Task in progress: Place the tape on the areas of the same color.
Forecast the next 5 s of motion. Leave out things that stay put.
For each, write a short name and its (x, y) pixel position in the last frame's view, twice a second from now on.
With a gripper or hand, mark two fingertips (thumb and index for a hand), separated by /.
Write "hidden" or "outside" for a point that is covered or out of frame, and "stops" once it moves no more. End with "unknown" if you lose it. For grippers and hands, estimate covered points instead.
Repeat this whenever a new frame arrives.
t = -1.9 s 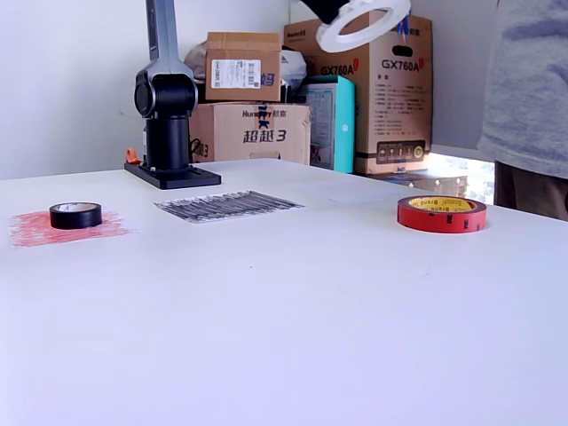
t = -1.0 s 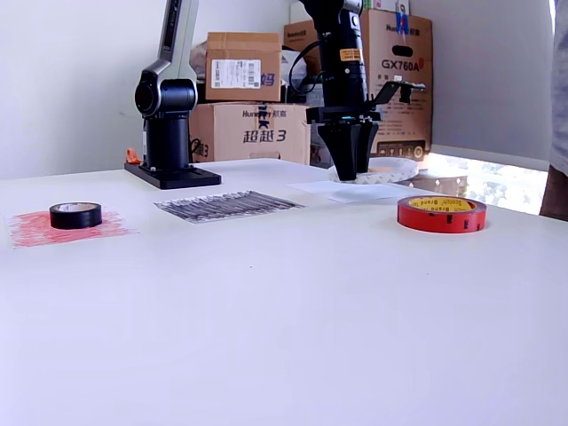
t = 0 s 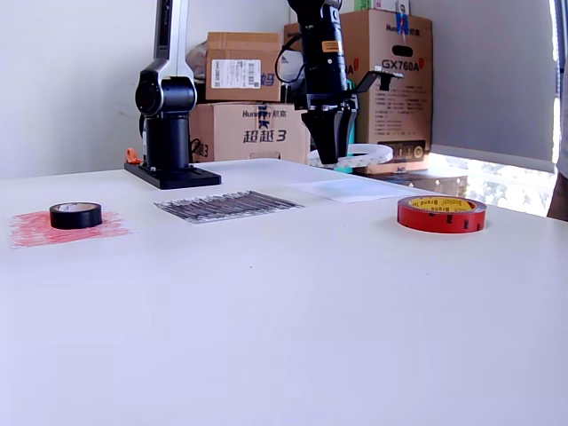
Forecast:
white tape roll: (350, 156) (353, 169) (353, 174) (352, 180) (351, 187) stops
black robot gripper: (329, 163)/(341, 158) (332, 177)/(344, 172) (331, 183)/(344, 177) (333, 183)/(347, 177) (335, 181)/(352, 176) (269, 156)/(298, 153) (204, 131)/(244, 130) (151, 122)/(198, 123) (117, 137)/(161, 141) (83, 152)/(125, 158) (76, 174)/(118, 178)

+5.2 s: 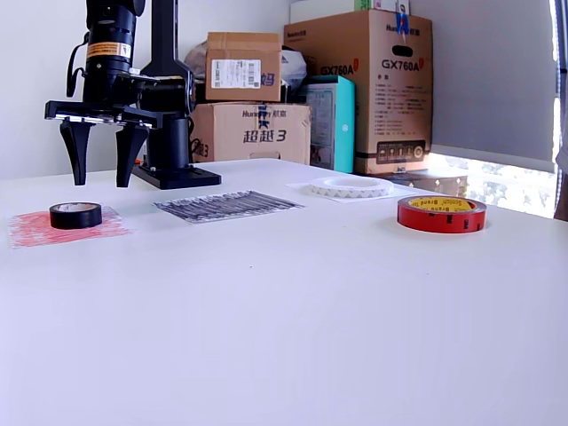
black tape roll: (75, 216) (75, 216) (75, 216) (75, 216) (75, 216) (75, 216) (76, 173) (77, 130) (117, 136) (166, 154) (216, 172)
black robot gripper: (80, 185)/(122, 186) (69, 191)/(114, 192) (57, 198)/(104, 200) (64, 202)/(111, 203) (68, 213)/(114, 214) (77, 218)/(116, 220) (84, 177)/(111, 180) (91, 136)/(106, 140) (131, 142)/(143, 145) (179, 160)/(192, 160) (227, 178)/(240, 175)

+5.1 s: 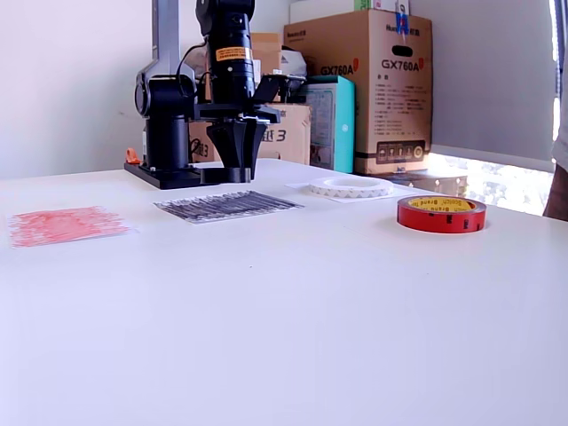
black tape roll: (225, 176) (222, 181) (222, 187) (228, 199) stops
black robot gripper: (237, 181)/(249, 178) (234, 186)/(246, 183) (231, 190)/(246, 187) (229, 180)/(254, 178) (228, 130)/(258, 131) (256, 73)/(289, 75) (331, 53)/(364, 55) (380, 114)/(414, 112) (380, 170)/(417, 167) (387, 180)/(423, 176) (388, 192)/(424, 189)

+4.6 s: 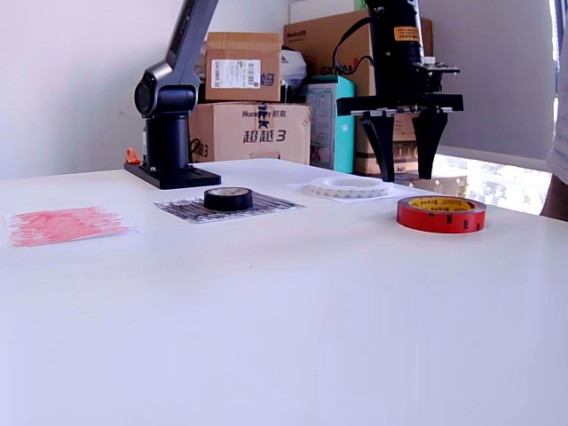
red tape roll: (441, 214) (441, 214) (441, 214) (438, 207) (435, 183) (432, 159) (295, 170) (166, 180) (118, 174) (70, 168) (64, 175)
black robot gripper: (389, 182)/(425, 178) (387, 195)/(423, 193) (386, 203)/(420, 201) (388, 203)/(413, 201) (385, 180)/(406, 178) (381, 158)/(399, 155) (240, 166)/(260, 164) (110, 173)/(130, 172) (65, 167)/(84, 166) (21, 161)/(38, 161) (16, 169)/(33, 167)

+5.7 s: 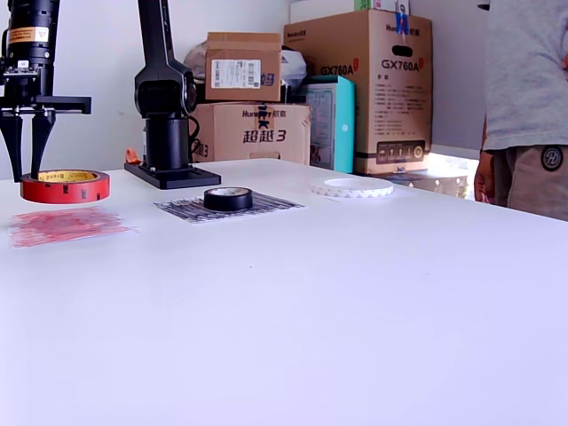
red tape roll: (65, 186) (66, 197) (60, 208) (65, 212) (62, 219) stops
black robot gripper: (18, 181)/(34, 179) (20, 192)/(35, 190) (13, 201)/(29, 200) (17, 203)/(38, 201) (17, 164)/(44, 166) (20, 105)/(48, 110) outside (241, 5)/(247, 1) (223, 29)/(230, 9) (221, 54)/(229, 27) (225, 77)/(234, 47)
human hand on the left: (490, 197)/(482, 204) (453, 194)/(446, 199) (401, 185)/(382, 184) (402, 185)/(387, 189) (405, 185)/(389, 190) (410, 185)/(393, 189) (411, 185)/(395, 190) (417, 188)/(401, 192) (425, 190)/(409, 194) (421, 189)/(406, 192) (414, 186)/(400, 189)
human hand on the right: outside (551, 32)/(541, 75) (539, 41)/(527, 90) (536, 47)/(524, 96) (541, 50)/(530, 98) (547, 50)/(536, 98) (549, 50)/(538, 98) (556, 53)/(547, 101) (560, 56)/(552, 104) (544, 56)/(538, 100) (525, 54)/(520, 93)

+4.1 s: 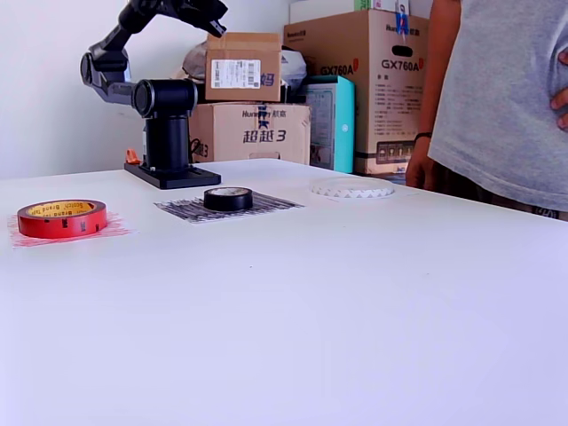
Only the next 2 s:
black robot gripper: (218, 35)/(225, 11) (222, 58)/(230, 31) (226, 82)/(235, 51) (226, 95)/(237, 65) (225, 99)/(236, 72)
human hand on the left: (427, 191)/(411, 194) (420, 188)/(405, 191) (412, 186)/(398, 188) (399, 184)/(386, 186) (389, 183)/(376, 185)
human hand on the right: (560, 57)/(552, 105) (540, 55)/(534, 98) (521, 54)/(517, 92) (513, 53)/(511, 90) (512, 53)/(513, 90)

